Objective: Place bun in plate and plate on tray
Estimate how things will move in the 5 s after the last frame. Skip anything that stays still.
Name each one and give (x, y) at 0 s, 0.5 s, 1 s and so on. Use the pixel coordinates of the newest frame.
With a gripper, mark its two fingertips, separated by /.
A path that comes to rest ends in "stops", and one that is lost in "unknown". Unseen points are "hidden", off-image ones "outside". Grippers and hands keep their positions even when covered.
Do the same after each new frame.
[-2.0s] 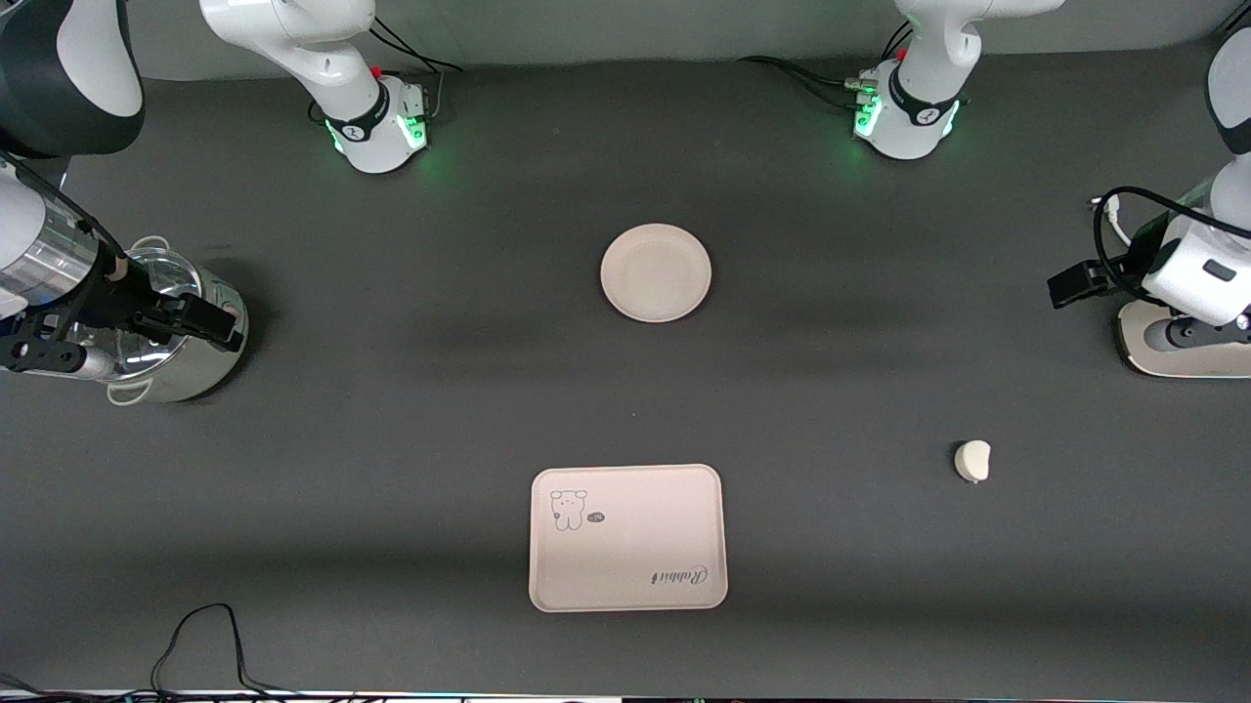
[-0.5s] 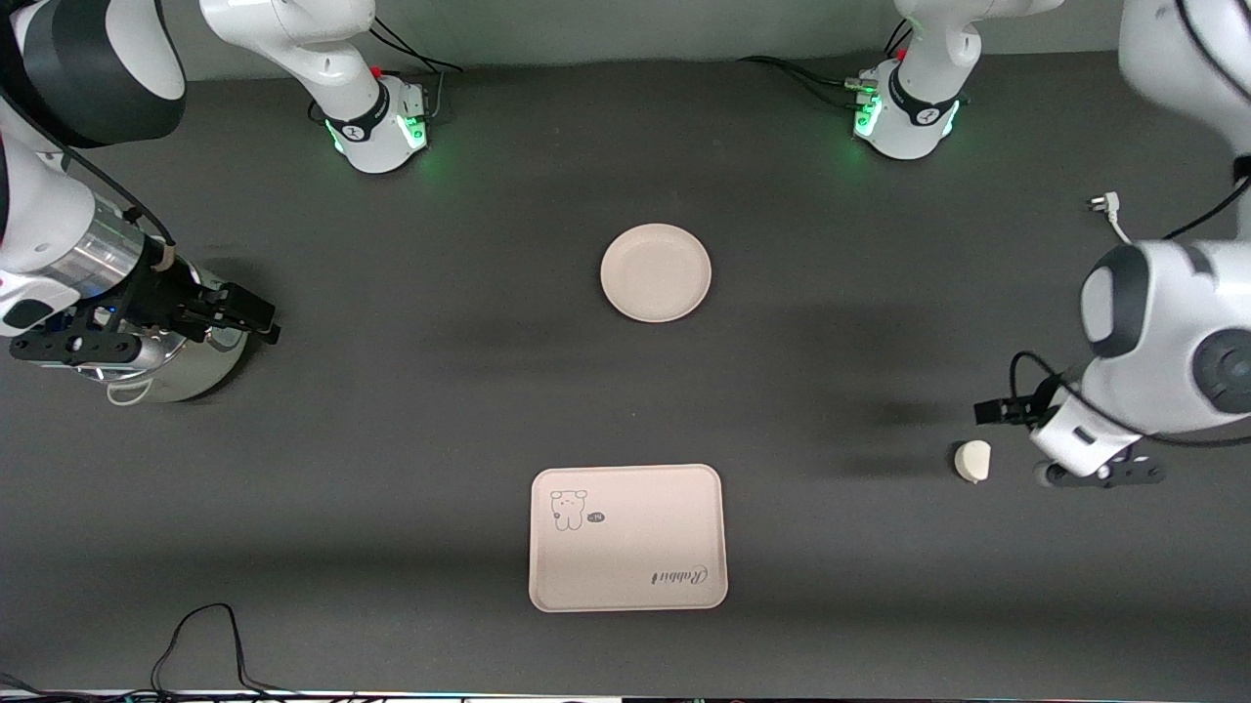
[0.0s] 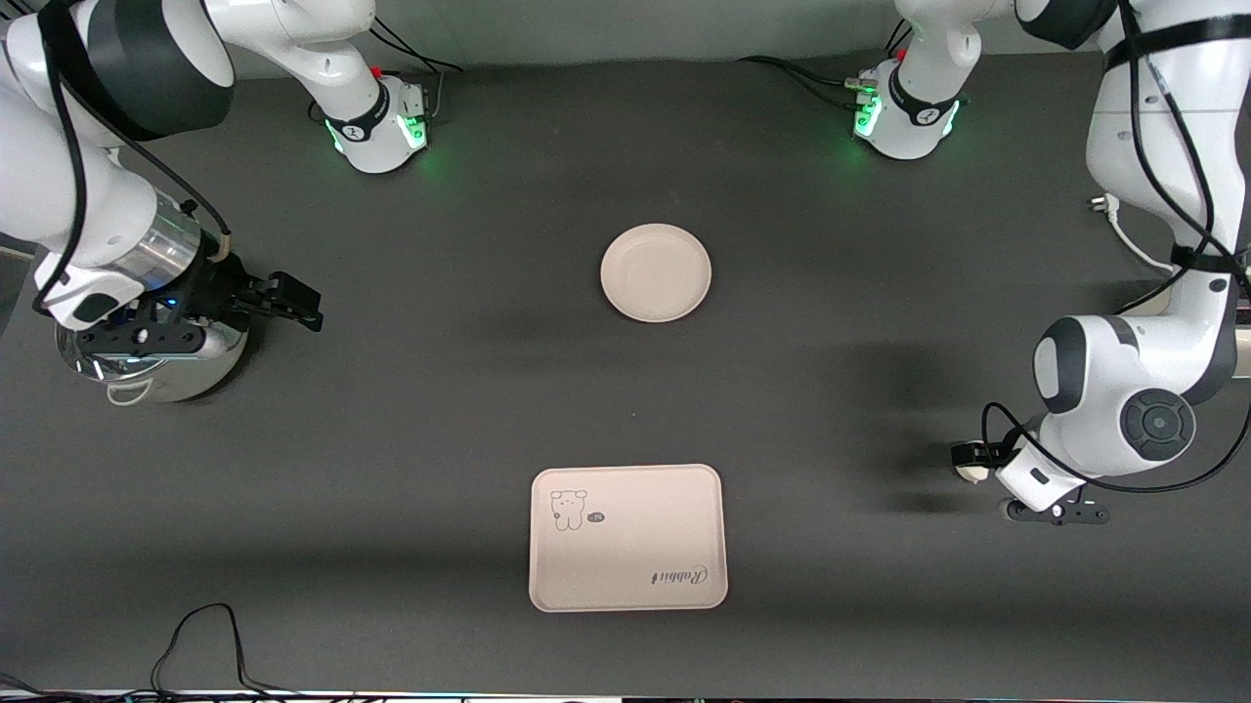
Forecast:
small white bun: (972, 461) (972, 461) (972, 461) (972, 461) (991, 450) (977, 375) (830, 302) hidden hidden hidden hidden
robot's left gripper: (962, 460)/(1020, 462) (957, 462)/(1012, 465) (947, 457)/(999, 460) (958, 459)/(981, 460) (973, 448)/(999, 450) (973, 373)/(1006, 374) (833, 301)/(868, 299) (677, 275)/(705, 269) (654, 257)/(677, 251) (656, 265)/(679, 259) (641, 270)/(687, 254)
robot's right gripper: (249, 325)/(317, 325) (281, 326)/(348, 325) (281, 327)/(348, 326) (281, 329)/(347, 328) (291, 333)/(357, 332) (300, 331)/(366, 330) (324, 335)/(389, 332) (358, 336)/(422, 335) (388, 344)/(448, 343) (448, 340)/(502, 337) (494, 323)/(543, 316)

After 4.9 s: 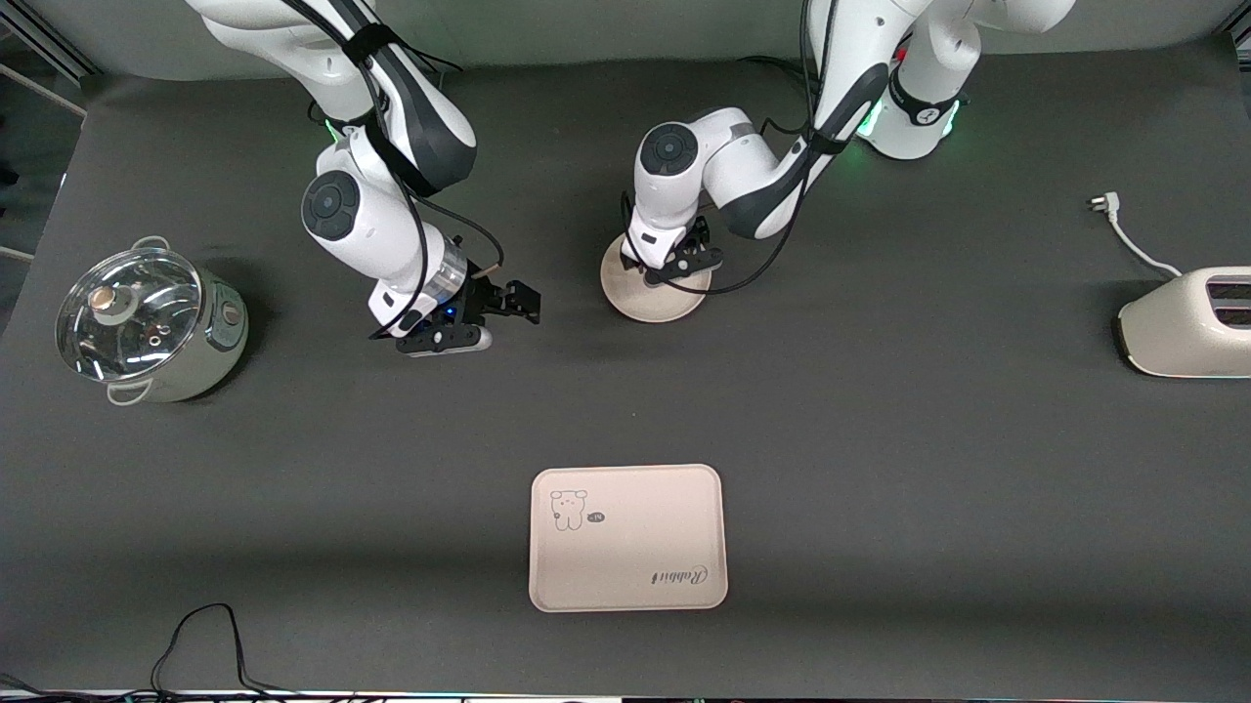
small white bun: hidden hidden (667, 264) (667, 264) (667, 264) (667, 264) (655, 258) (643, 252) (633, 259) (625, 289) (614, 320)
round beige plate: (655, 271) (655, 271) (655, 271) (655, 271) (655, 271) (655, 271) (656, 271) (656, 271) (654, 283) (647, 316) (636, 350)
robot's left gripper: (641, 267)/(685, 252) (688, 310)/(737, 287) (821, 369)/(882, 348) (969, 372)/(1041, 360) (1121, 328)/(1205, 322) (1124, 309)/(1206, 304) (1123, 309)/(1204, 304) (1113, 310)/(1193, 307) (1102, 313)/(1182, 311) stops
robot's right gripper: (484, 325)/(535, 319) (514, 318)/(554, 307) (542, 301)/(580, 288) (565, 291)/(603, 276) (574, 285)/(611, 271) (585, 278)/(613, 269) (595, 274)/(610, 269) (601, 273)/(603, 272) (605, 280)/(607, 280) (605, 303)/(607, 302) (577, 358)/(579, 358)

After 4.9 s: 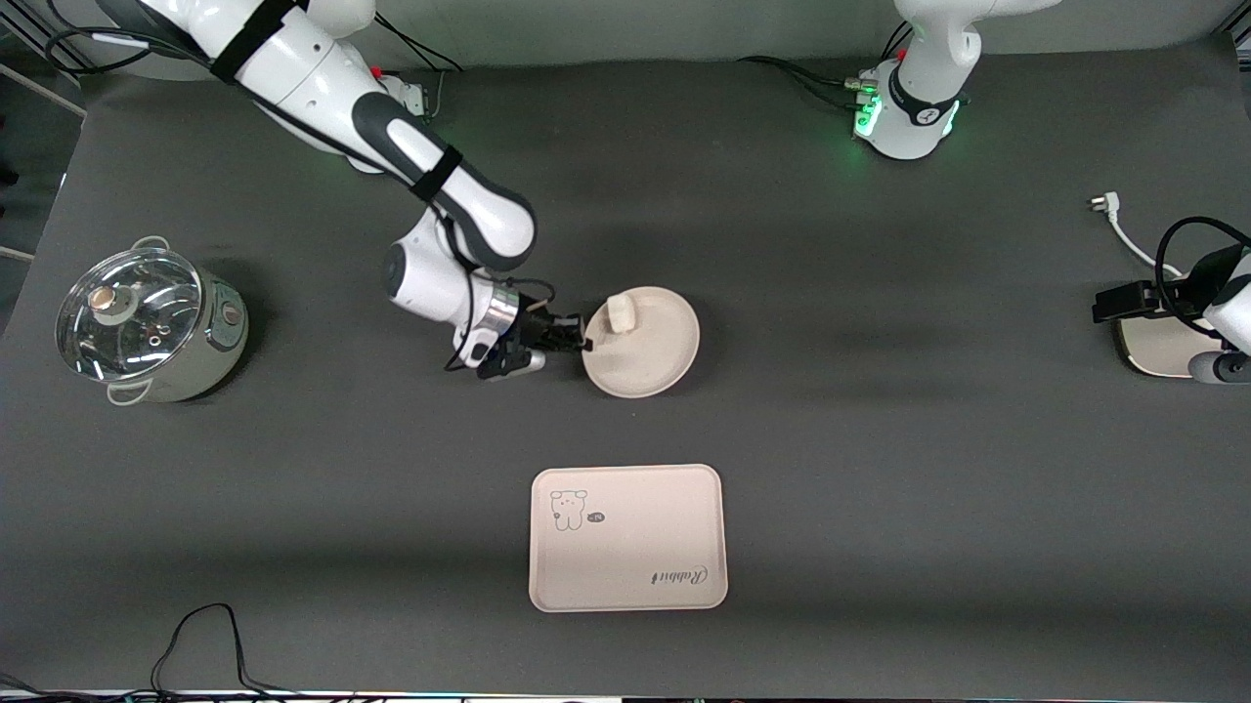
small white bun: (620, 312) (591, 351) (570, 400) (578, 464) (613, 485) (610, 498) (598, 502) stops
round beige plate: (641, 342) (616, 382) (595, 436) (596, 505) (626, 526) (620, 538) (608, 539) stops
robot's left gripper: (1099, 314)/(1179, 313) (1097, 315)/(1177, 314) (1097, 315)/(1176, 314) (1096, 316)/(1175, 314) (1096, 315)/(1175, 314) (1095, 315)/(1174, 314) (1093, 316)/(1172, 315) (1093, 316)/(1173, 315) (1108, 304)/(1191, 303) (1109, 276)/(1193, 274) (1098, 277)/(1182, 271)
robot's right gripper: (587, 347)/(589, 347) (552, 386)/(554, 386) (526, 442)/(528, 442) (530, 518)/(532, 518) (575, 513)/(577, 513) (561, 523)/(563, 523) (531, 523)/(555, 524) (458, 509)/(519, 508) (342, 452)/(411, 458) (256, 352)/(324, 363) (200, 315)/(269, 321)

